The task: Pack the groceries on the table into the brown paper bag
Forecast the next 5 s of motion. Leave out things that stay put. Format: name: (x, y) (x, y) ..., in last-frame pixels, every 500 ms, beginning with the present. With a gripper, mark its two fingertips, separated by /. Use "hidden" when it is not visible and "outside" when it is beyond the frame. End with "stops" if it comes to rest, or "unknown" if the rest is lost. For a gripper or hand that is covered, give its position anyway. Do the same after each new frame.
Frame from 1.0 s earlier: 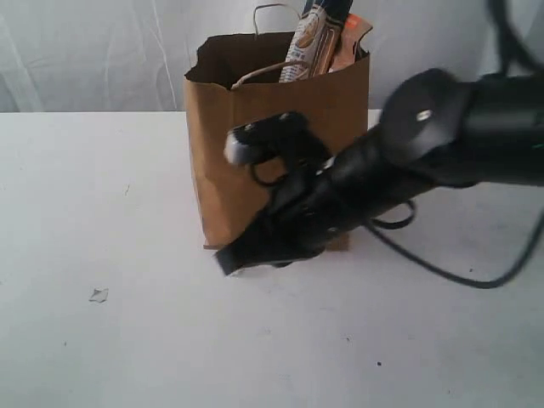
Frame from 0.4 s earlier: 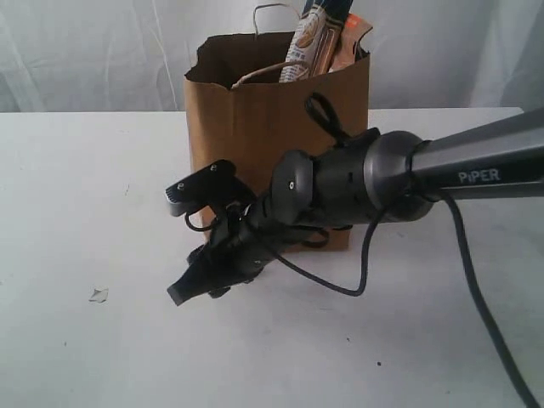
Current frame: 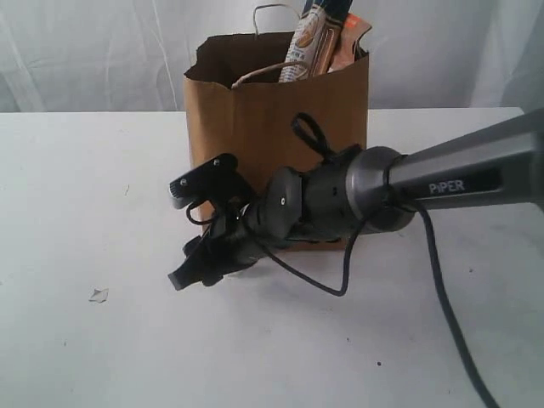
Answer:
small white item: (236, 269) hidden (227, 305) (330, 166) (432, 28) (348, 22) hidden hidden hidden hidden hidden
robot's right gripper: (192, 265)/(227, 242) (215, 275)/(225, 269) (215, 297)/(217, 295) (395, 209)/(397, 208) outside (335, 16)/(336, 15) (302, 18)/(303, 17) (297, 31)/(328, 10) (426, 27)/(433, 25) outside outside

